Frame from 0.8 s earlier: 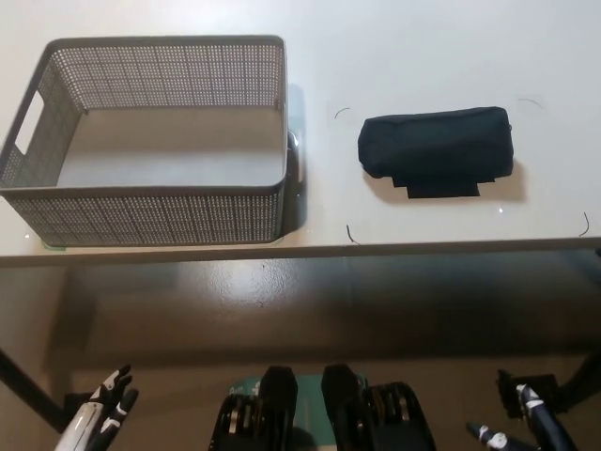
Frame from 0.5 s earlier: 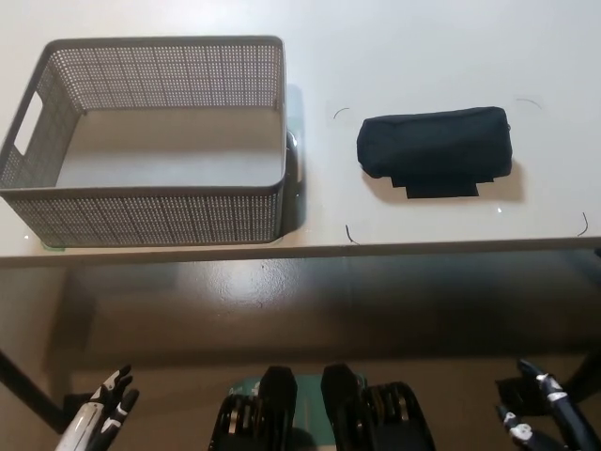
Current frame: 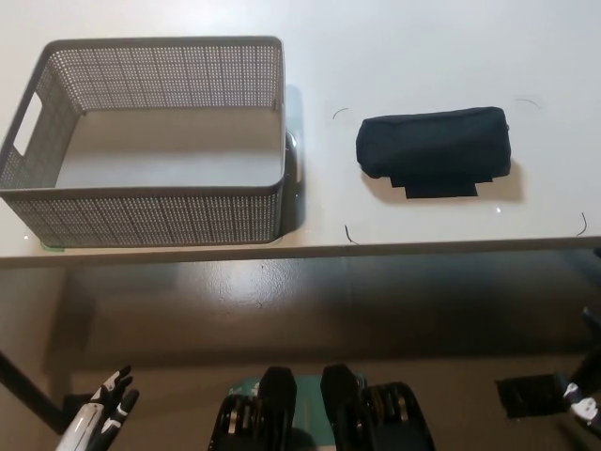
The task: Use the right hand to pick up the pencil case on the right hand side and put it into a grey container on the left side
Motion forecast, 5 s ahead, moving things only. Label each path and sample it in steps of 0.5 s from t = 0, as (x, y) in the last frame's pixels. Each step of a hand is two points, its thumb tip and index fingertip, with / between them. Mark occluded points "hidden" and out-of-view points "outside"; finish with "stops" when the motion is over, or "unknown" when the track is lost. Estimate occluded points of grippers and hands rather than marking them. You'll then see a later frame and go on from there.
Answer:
left robot hand: (136, 392)/(130, 367) (132, 392)/(125, 366) (131, 395)/(124, 368) (132, 396)/(125, 370) (133, 401)/(126, 373) (137, 401)/(130, 372) (140, 398)/(134, 368) (143, 394)/(137, 364) (145, 390)/(140, 359) stops
right robot hand: (558, 378)/(584, 311) (573, 275)/(599, 187) (496, 149)/(529, 42) (450, 134)/(461, 34) (436, 117)/(440, 37) (416, 119)/(421, 50) (415, 141)/(422, 78) (409, 166)/(418, 106) (403, 178)/(413, 121) (409, 165)/(417, 118) (417, 140)/(422, 108)

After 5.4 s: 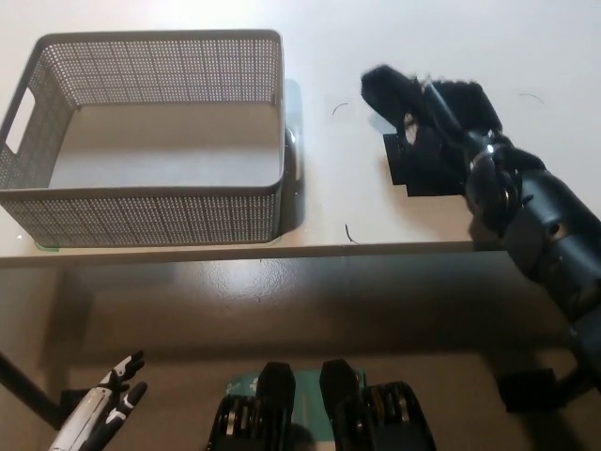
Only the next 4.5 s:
black fabric pencil case: (431, 119) (374, 19) (264, 4) (151, 44) (149, 96) (145, 149) stops
left robot hand: (145, 383)/(142, 352) (143, 390)/(140, 361) (144, 403)/(140, 373) (158, 401)/(154, 368) (169, 396)/(164, 363) (170, 396)/(165, 364) (169, 398)/(165, 367) (171, 403)/(164, 372) (174, 408)/(163, 376) (165, 397)/(154, 365)
right robot hand: (407, 116)/(413, 83) (347, 3)/(356, 0) (235, 0)/(246, 0) (123, 33)/(120, 0) (130, 70)/(131, 3) (132, 101)/(139, 5) (171, 119)/(184, 9) (289, 157)/(320, 55) (411, 225)/(458, 136) (464, 338)/(513, 279)

